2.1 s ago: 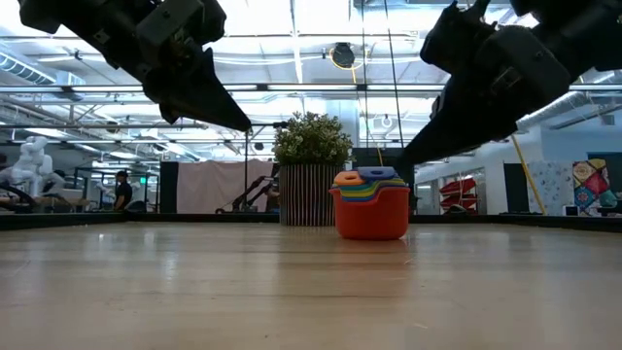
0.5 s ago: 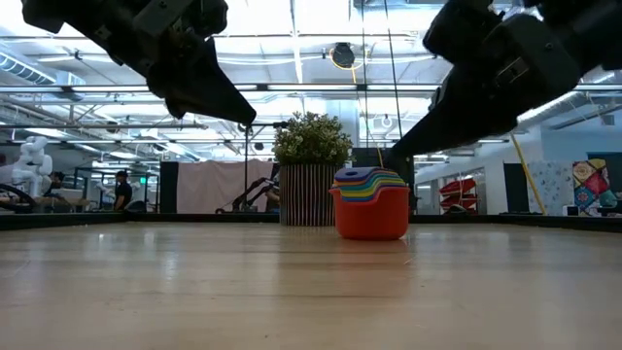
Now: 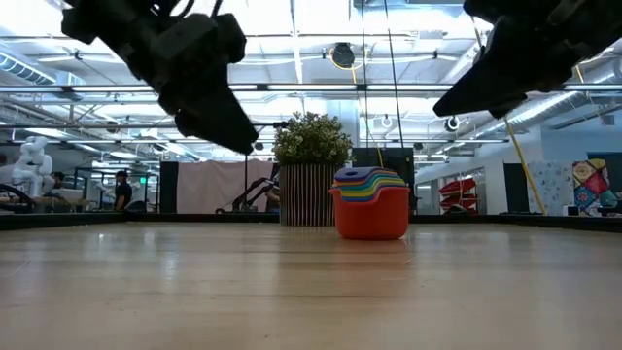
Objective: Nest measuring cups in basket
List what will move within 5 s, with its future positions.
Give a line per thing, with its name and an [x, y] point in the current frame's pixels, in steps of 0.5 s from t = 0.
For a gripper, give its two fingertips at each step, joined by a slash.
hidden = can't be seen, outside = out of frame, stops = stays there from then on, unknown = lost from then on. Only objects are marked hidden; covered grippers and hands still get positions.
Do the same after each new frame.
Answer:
purple measuring cup: [365, 178] [365, 178] [365, 178] [365, 178] [365, 178] [365, 178] [365, 178] [365, 178] [367, 175] [369, 173] [409, 187]
robot's left gripper: [253, 149]/[257, 137] [231, 136]/[245, 122] [233, 134]/[249, 132] [190, 57]/[209, 50] [144, 30]/[160, 22] [163, 29]/[181, 18] [156, 11]/outside [157, 2]/outside [159, 2]/outside [163, 1]/outside [164, 1]/outside
robot's right gripper: [435, 104]/[435, 104] [459, 147]/[458, 151] [499, 167]/[485, 167] [452, 92]/[430, 87] [425, 142]/[396, 136] [390, 139]/[365, 132] [395, 149]/[372, 147] [370, 149]/[366, 149] [378, 187]/[378, 187] [385, 196]/[385, 196] [427, 202]/[427, 202]

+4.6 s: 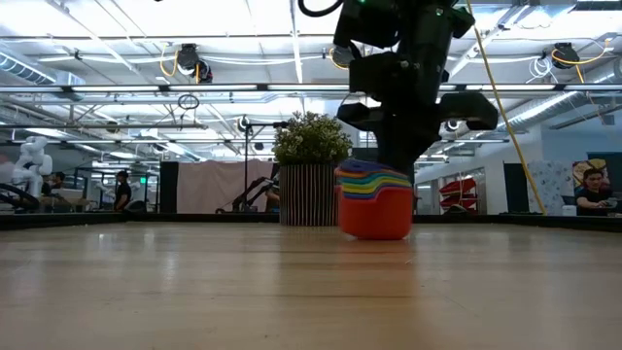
red measuring cup: [374, 213] [370, 210] [366, 206] [362, 203] [362, 203] [362, 203] [363, 203] [361, 200] stops
blue measuring cup: [372, 201] [371, 202] [370, 202] [368, 202] [368, 202] [368, 202] [369, 202] [369, 197] [368, 190] stops
green measuring cup: [372, 188] [373, 192] [374, 196] [374, 200] [374, 200] [374, 200] [375, 200] [377, 194] [379, 183] [376, 179] [374, 181]
orange measuring cup: [369, 180] [372, 186] [374, 193] [377, 199] [377, 199] [377, 199] [378, 199] [381, 192] [385, 181] [381, 174] [379, 175]
purple measuring cup: [369, 172] [420, 190] [470, 208] [520, 227] stops
robot's left gripper: [164, 1]/outside [164, 1]/outside outside [174, 69]/[190, 60] [248, 172]/[248, 172] [286, 184]/[286, 184] [307, 237]/[308, 236] [328, 241]/[328, 241] stops
robot's right gripper: [392, 198]/[392, 198] [424, 200]/[424, 200] [411, 191]/[411, 191] [391, 189]/[391, 189] [400, 201]/[400, 201] [387, 201]/[387, 201] [385, 200]/[385, 200] [377, 197]/[377, 197] [363, 188]/[363, 188] [357, 185]/[357, 185] [348, 180]/[348, 180]

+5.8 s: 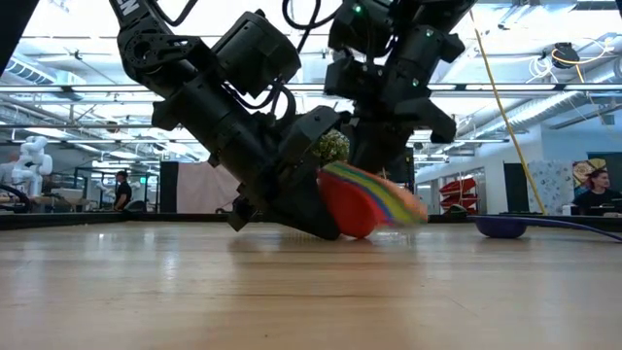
purple measuring cup: [520, 227] [520, 227] [520, 227] [520, 227] [520, 227] [520, 227] [520, 227] [520, 227] [515, 227] [492, 206] [443, 161]
robot's left gripper: [332, 240]/[333, 240] [331, 241]/[331, 241] [278, 210]/[278, 209] [245, 160]/[246, 160] [234, 160]/[235, 159] [233, 159]/[234, 159] [228, 156]/[228, 156] [226, 152]/[226, 151] stops
robot's right gripper: [345, 188]/[345, 188] [343, 196]/[343, 196] [351, 152]/[351, 152] [457, 130]/[454, 130] [500, 189]/[491, 186] [496, 205]/[490, 203] [492, 206]/[486, 204] [502, 218]/[495, 215] [492, 234]/[487, 232] [470, 226]/[470, 226] [417, 136]/[417, 136]

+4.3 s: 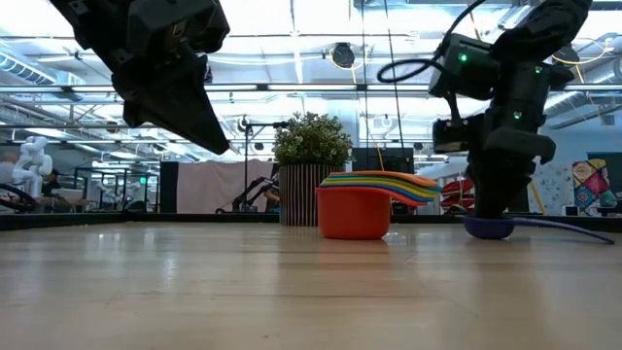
purple measuring cup: [508, 227] [467, 175] [406, 139] [376, 156] [373, 164] [373, 168] [376, 178] stops
robot's left gripper: [226, 151]/[226, 150] [224, 152]/[224, 151] [226, 150]/[226, 150] [222, 145]/[222, 145] [216, 139]/[217, 138] [216, 139]/[217, 138] [215, 138]/[215, 138] stops
robot's right gripper: [481, 233]/[480, 233] [442, 180]/[442, 180] [386, 130]/[386, 130] [349, 160]/[349, 160] [351, 168]/[352, 169] [344, 165]/[350, 168] [346, 165]/[354, 170] [405, 164]/[408, 165] [432, 195]/[433, 193] [426, 185]/[426, 188] [421, 130]/[422, 136]

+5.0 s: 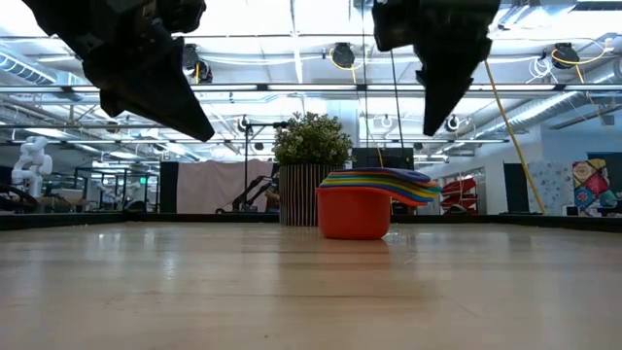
robot's left gripper: [211, 137]/[211, 137] [210, 140]/[210, 140] [225, 112]/[226, 112] [224, 115]/[236, 120] [241, 109]/[253, 116] stops
robot's right gripper: [421, 130]/[422, 136] [358, 103]/[362, 134] [430, 137]/[446, 150] [401, 138]/[431, 154] [377, 169]/[415, 183] [375, 175]/[415, 191] [376, 196]/[418, 215] [378, 211]/[421, 228] [378, 212]/[417, 227] [384, 214]/[402, 222] [384, 214]/[401, 221]

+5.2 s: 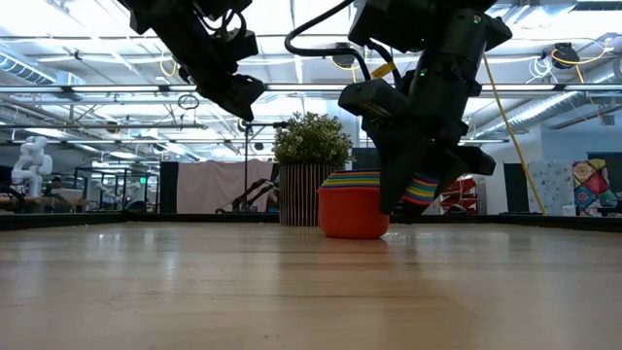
red measuring cup: [361, 210] [362, 210] [367, 208] [384, 202] [391, 201] [394, 205] [398, 209] stops
blue measuring cup: [365, 200] [367, 200] [372, 199] [386, 191] [394, 189] [398, 194] [403, 198] stops
yellow measuring cup: [368, 193] [370, 193] [374, 192] [388, 183] [396, 182] [401, 186] [406, 191] stops
green measuring cup: [371, 188] [372, 188] [377, 185] [390, 176] [398, 175] [403, 179] [409, 184] stops
orange measuring cup: [374, 182] [375, 182] [380, 179] [392, 170] [400, 168] [406, 173] [411, 178] stops
purple measuring cup: [377, 177] [378, 177] [383, 174] [394, 164] [402, 162] [408, 167] [414, 172] stops
robot's right gripper: [384, 214]/[401, 221] [385, 214]/[402, 221] [391, 215]/[408, 222] [415, 197]/[430, 201] [431, 202]/[452, 207] [435, 222]/[466, 229] [442, 220]/[470, 224] [444, 207]/[468, 207] [449, 207]/[465, 207] [456, 210]/[468, 209] [453, 209]/[465, 208]

